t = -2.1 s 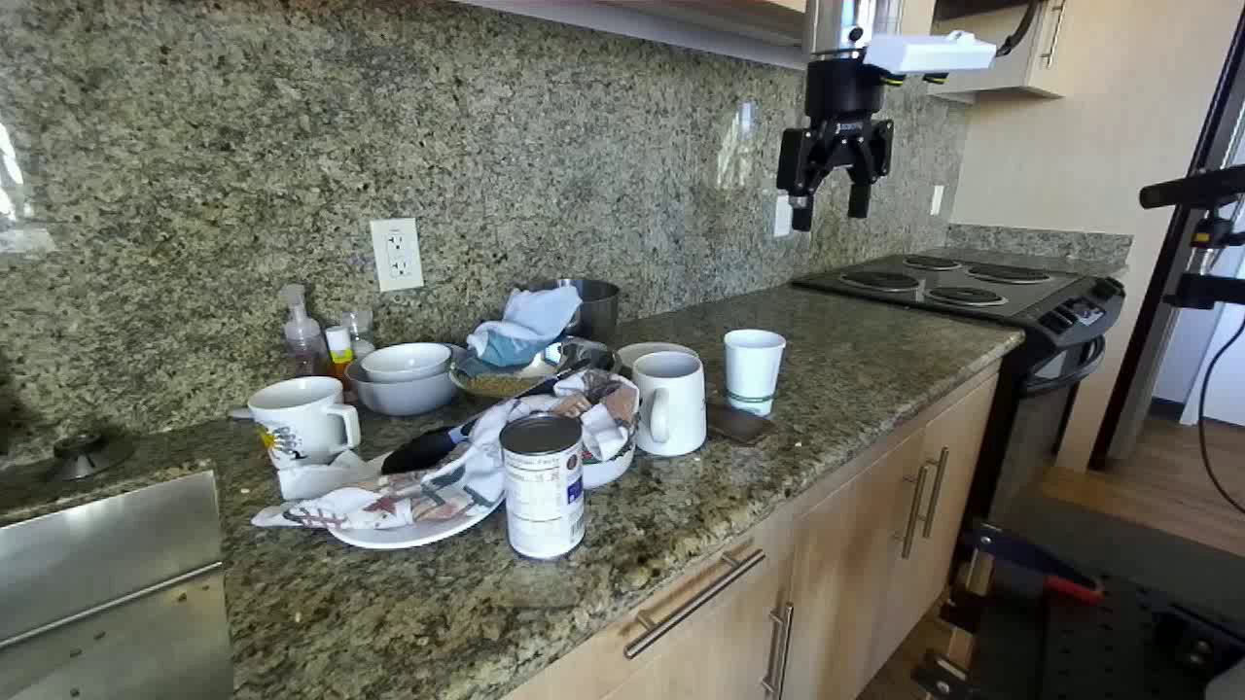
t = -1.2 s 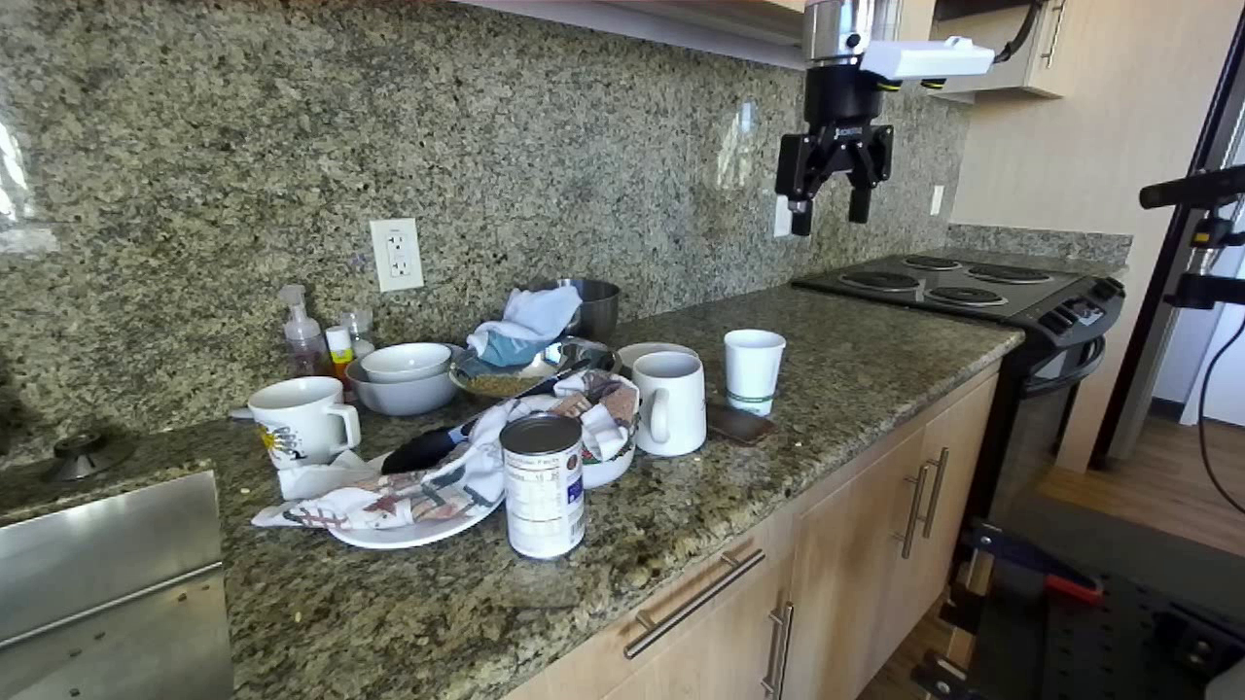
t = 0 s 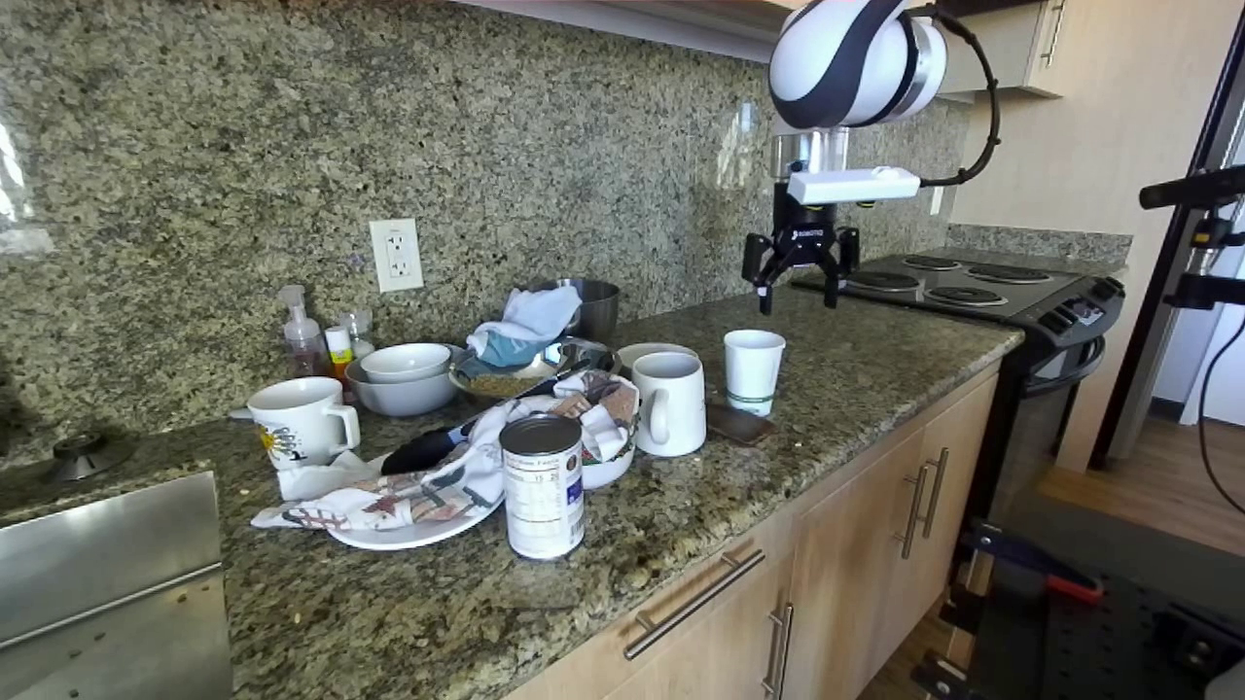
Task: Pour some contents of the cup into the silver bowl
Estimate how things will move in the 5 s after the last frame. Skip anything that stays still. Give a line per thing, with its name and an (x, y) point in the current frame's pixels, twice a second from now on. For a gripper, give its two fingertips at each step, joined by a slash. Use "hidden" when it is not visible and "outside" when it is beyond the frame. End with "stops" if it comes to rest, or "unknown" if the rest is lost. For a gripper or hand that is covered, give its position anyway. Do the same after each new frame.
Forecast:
white paper cup with green stripe: (753, 371) (753, 371) (753, 371) (753, 371) (757, 373) (757, 373) (732, 322) (706, 266) (641, 261) (602, 282) (601, 291)
gripper: (826, 305)/(768, 312) (817, 317)/(757, 323) (820, 350)/(759, 354) (823, 365)/(764, 367) (802, 371)/(777, 372) (783, 368)/(782, 368) (767, 332)/(766, 332) (733, 255)/(731, 256) (660, 248)/(659, 249) (623, 270)/(622, 271) (620, 274)/(619, 275)

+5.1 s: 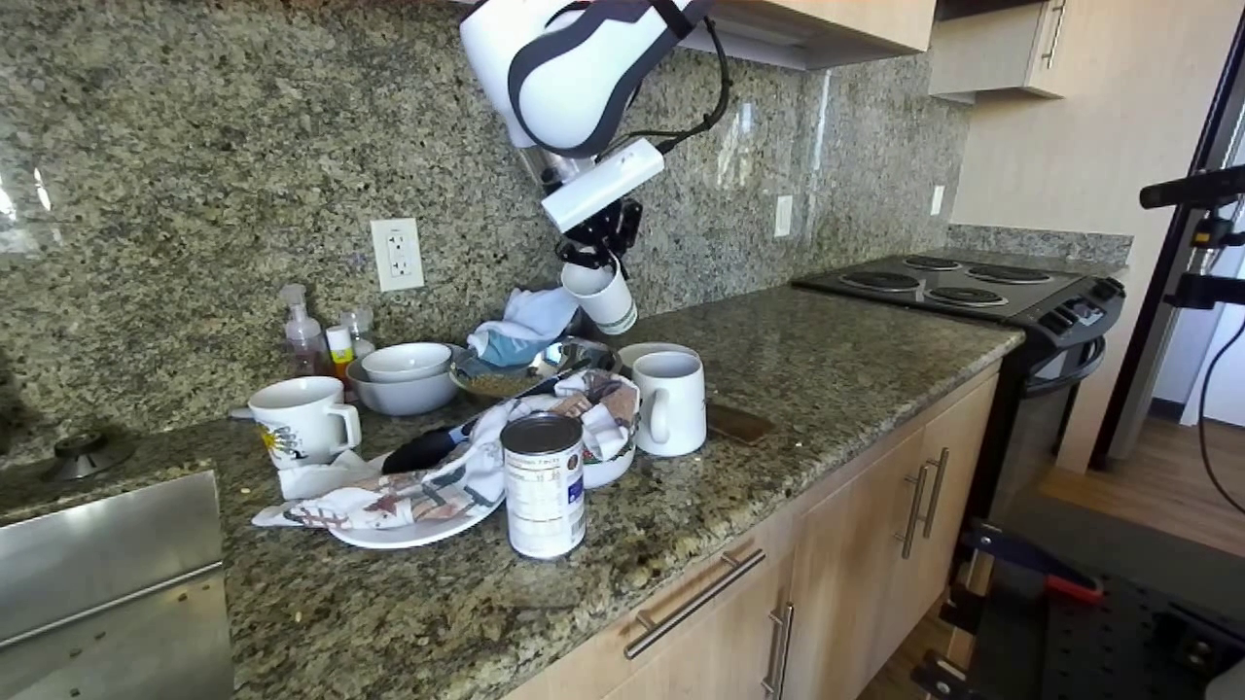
white paper cup with green stripe: (601, 294) (608, 292) (611, 286) (612, 278) (613, 270) (609, 262) (607, 262) (607, 262) (611, 264) (612, 279) (626, 296)
gripper: (620, 277)/(619, 278) (624, 278)/(623, 278) (629, 263)/(628, 264) (631, 257)/(631, 258) (619, 249)/(619, 250) (612, 240)/(611, 241) (606, 239)/(605, 240) (606, 235)/(605, 236) (610, 230)/(610, 231) (617, 261)/(616, 262) (636, 282)/(635, 283)

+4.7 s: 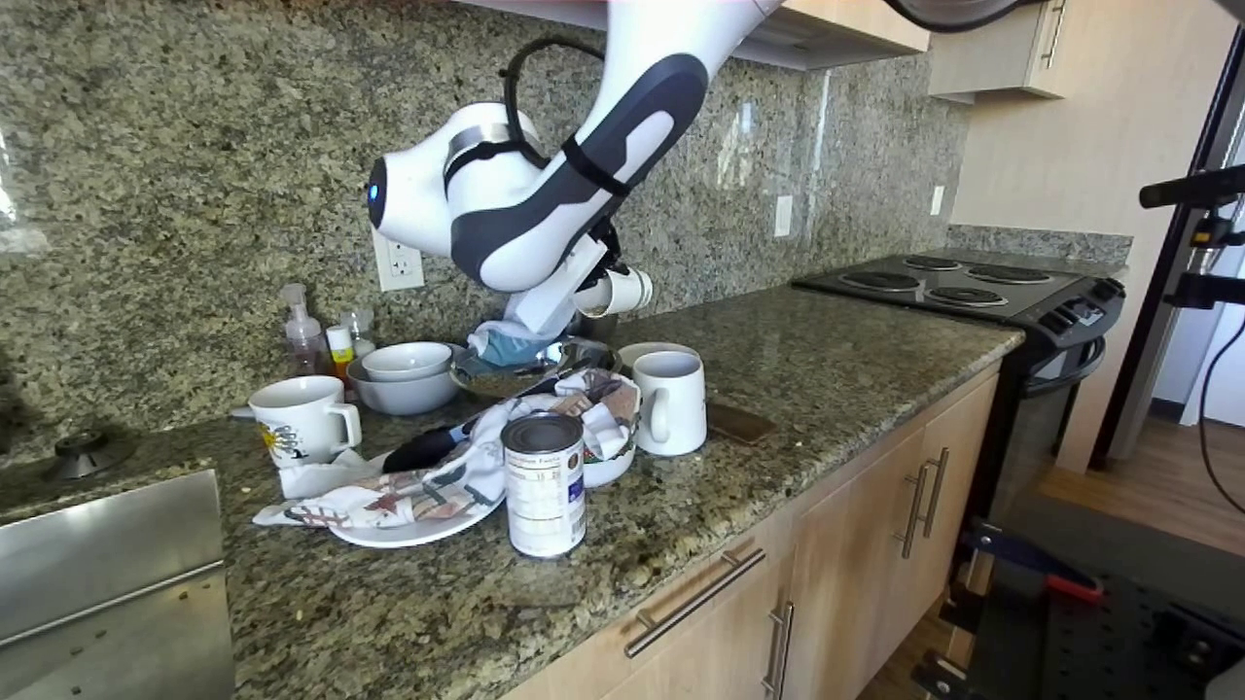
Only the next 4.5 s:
white paper cup with green stripe: (611, 290) (640, 301) (669, 313) (704, 333) (724, 356) (730, 366) stops
gripper: (623, 272)/(622, 273) (657, 285)/(656, 286) (689, 305)/(688, 305) (728, 329)/(727, 329) (749, 352)/(748, 352) (759, 360)/(746, 359) (774, 352)/(727, 348) (781, 325)/(721, 322) (788, 279)/(729, 283) (780, 252)/(730, 259)

